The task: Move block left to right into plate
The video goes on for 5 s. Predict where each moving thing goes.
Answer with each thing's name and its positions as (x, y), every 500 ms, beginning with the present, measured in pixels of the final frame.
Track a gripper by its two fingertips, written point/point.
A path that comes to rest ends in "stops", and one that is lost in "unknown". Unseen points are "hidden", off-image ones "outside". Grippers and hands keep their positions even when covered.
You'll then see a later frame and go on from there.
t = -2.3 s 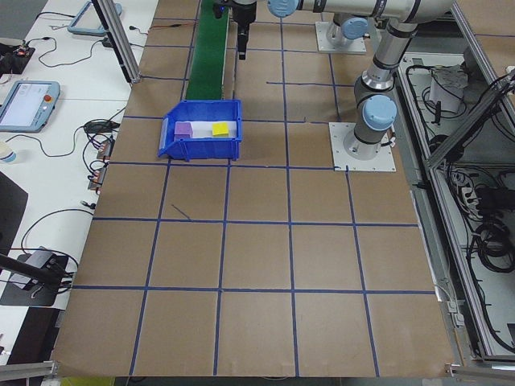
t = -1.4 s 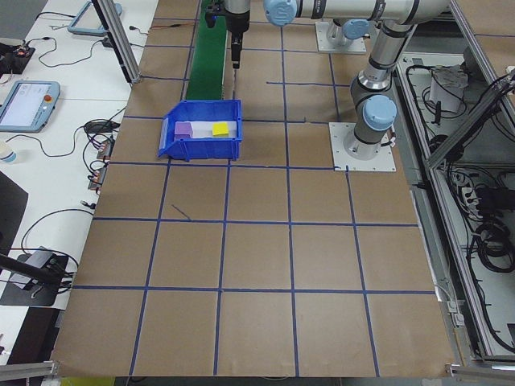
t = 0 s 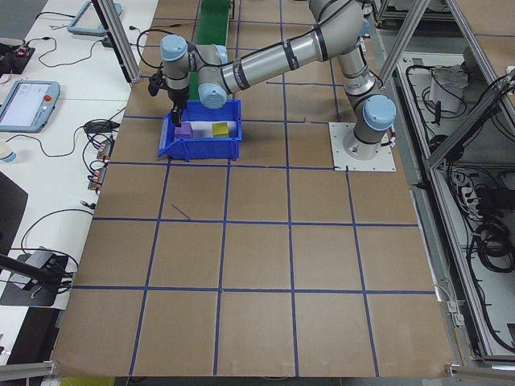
purple cube: (183, 130) (183, 130) (183, 130) (183, 128) (183, 117) (194, 98) (205, 80) (207, 79) (208, 79) (208, 74) (208, 68)
robot's left gripper: (178, 125)/(184, 109) (176, 134)/(181, 117) (181, 140)/(185, 126) (182, 137)/(184, 130) (180, 121)/(182, 114) (190, 93)/(192, 86) (202, 85)/(206, 78) (203, 89)/(209, 76) (200, 81)/(205, 67) (195, 80)/(198, 65) (192, 106)/(195, 89)

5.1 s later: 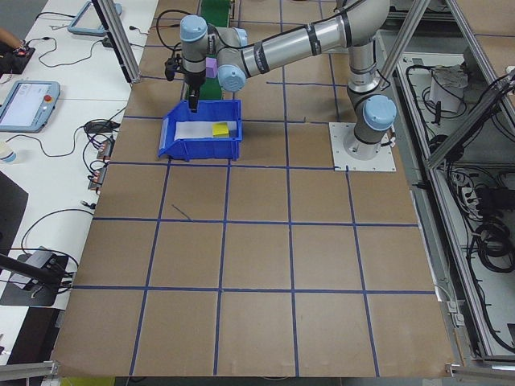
purple cube: (208, 68) (209, 62) (209, 57) (210, 53) (211, 49) hidden hidden hidden hidden hidden (215, 22)
yellow cube: (220, 130) (220, 130) (220, 130) (219, 130) (216, 125) (205, 98) (197, 78) (202, 80) (206, 81) (208, 78) (208, 74)
robot's left gripper: (194, 111)/(197, 94) (214, 131)/(215, 114) (219, 139)/(220, 123) (220, 141)/(220, 132) (213, 137)/(213, 129) (193, 112)/(194, 104) (196, 81)/(199, 74) (206, 85)/(209, 78) (204, 89)/(210, 75) (203, 79)/(208, 65) (214, 56)/(220, 42)
robot's right gripper: outside outside outside (211, 3)/(214, 1) (212, 8)/(215, 7) stops

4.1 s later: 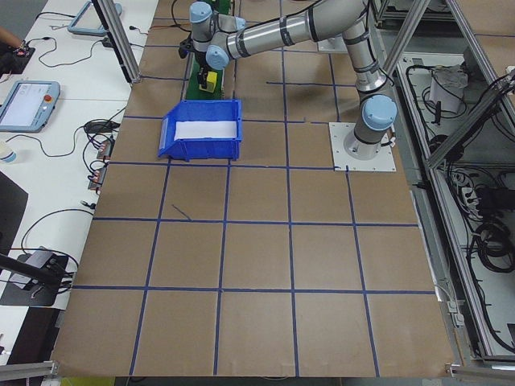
purple cube: hidden hidden (215, 22) (215, 19) (215, 15) (216, 11) (216, 8) (217, 5) hidden hidden hidden
yellow cube: (208, 81) (208, 77) (208, 72) (209, 67) (209, 63) (210, 58) (210, 54) (211, 49) (212, 45) (212, 41) (212, 37)
robot's left gripper: (204, 88)/(209, 75) (204, 73)/(209, 59) (220, 51)/(225, 37) (236, 52)/(240, 37) (237, 52)/(240, 38) (237, 52)/(240, 37) stops
robot's right gripper: (214, 9)/(217, 9) (214, 9)/(217, 8) (213, 8)/(217, 8) (212, 8)/(216, 8) (212, 8)/(216, 8) (212, 8)/(215, 8) (211, 13)/(214, 11) (218, 10)/(219, 9) outside outside outside

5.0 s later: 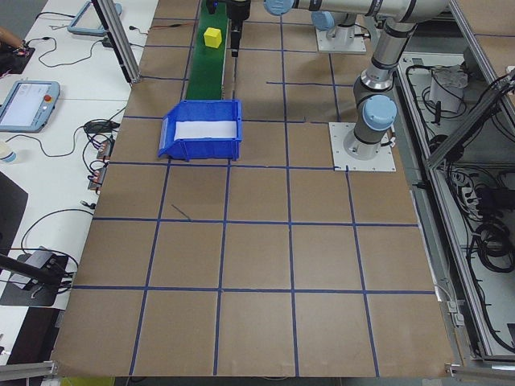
yellow cube: (212, 38) (213, 34) (213, 30) (214, 26) (215, 22) (215, 19) (215, 16) (216, 12) (216, 10) hidden hidden
robot's right gripper: outside outside outside outside outside (208, 7)/(216, 6) (210, 12)/(218, 11) (215, 17)/(218, 16) (220, 11)/(221, 10) outside outside

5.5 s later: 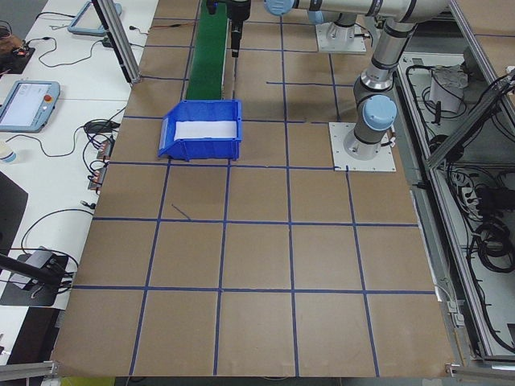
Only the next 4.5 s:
robot's right gripper: outside outside outside outside outside (247, 1)/outside (249, 0)/outside (248, 1)/outside outside outside

